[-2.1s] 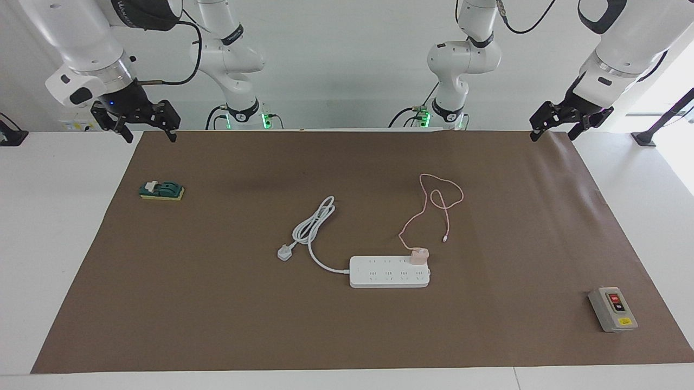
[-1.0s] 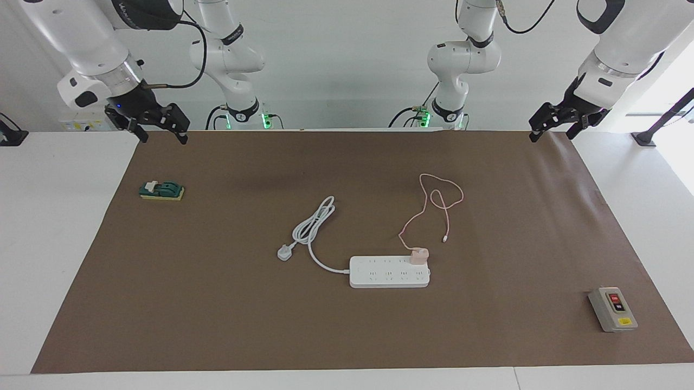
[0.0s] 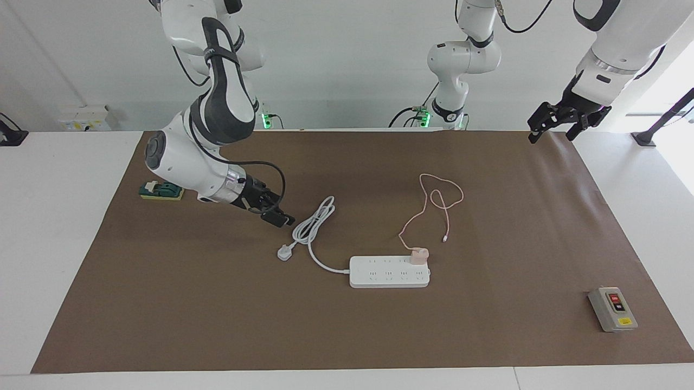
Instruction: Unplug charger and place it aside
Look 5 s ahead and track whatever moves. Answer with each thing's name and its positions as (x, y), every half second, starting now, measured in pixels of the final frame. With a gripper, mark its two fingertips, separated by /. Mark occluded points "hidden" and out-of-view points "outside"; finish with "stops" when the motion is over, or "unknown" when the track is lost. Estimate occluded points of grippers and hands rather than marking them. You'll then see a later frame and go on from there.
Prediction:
robot's left gripper: (535, 140)/(570, 137) (535, 139)/(570, 136) (539, 133)/(575, 131) (540, 140)/(575, 137) (526, 168)/(547, 150) (498, 224)/(498, 196) (462, 258)/(455, 229) (441, 260)/(433, 232) (429, 261)/(421, 234) (423, 263)/(416, 237) (421, 263)/(419, 253)
robot's right gripper: (291, 207)/(301, 229) (344, 225)/(350, 253) (360, 240)/(363, 270) (366, 246)/(372, 276) (364, 250)/(370, 280) (362, 253)/(369, 281) (359, 258)/(366, 286) stops

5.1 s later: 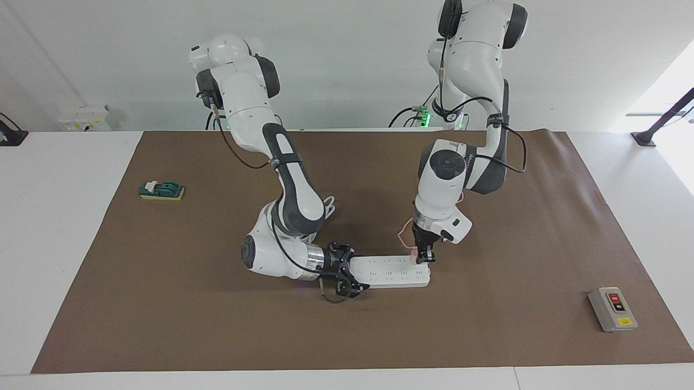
pink charger with cable: (420, 256) (425, 252) (468, 229) (501, 217) (521, 210) (521, 201) stops
robot's left gripper: (421, 263)/(419, 254) (429, 258)/(427, 248) (453, 233)/(459, 225) (506, 218)/(514, 214) (500, 214)/(517, 208) (528, 202)/(552, 193) (565, 179)/(592, 169) (571, 160)/(595, 149) (541, 152)/(571, 143) (530, 149)/(562, 142) (527, 147)/(560, 143)
robot's right gripper: (360, 259)/(366, 286) (360, 259)/(366, 286) (361, 259)/(368, 287) (367, 256)/(374, 284) (334, 237)/(344, 264) (258, 214)/(279, 232) (191, 203)/(224, 206) (144, 176)/(184, 172) (130, 143)/(171, 141) stops

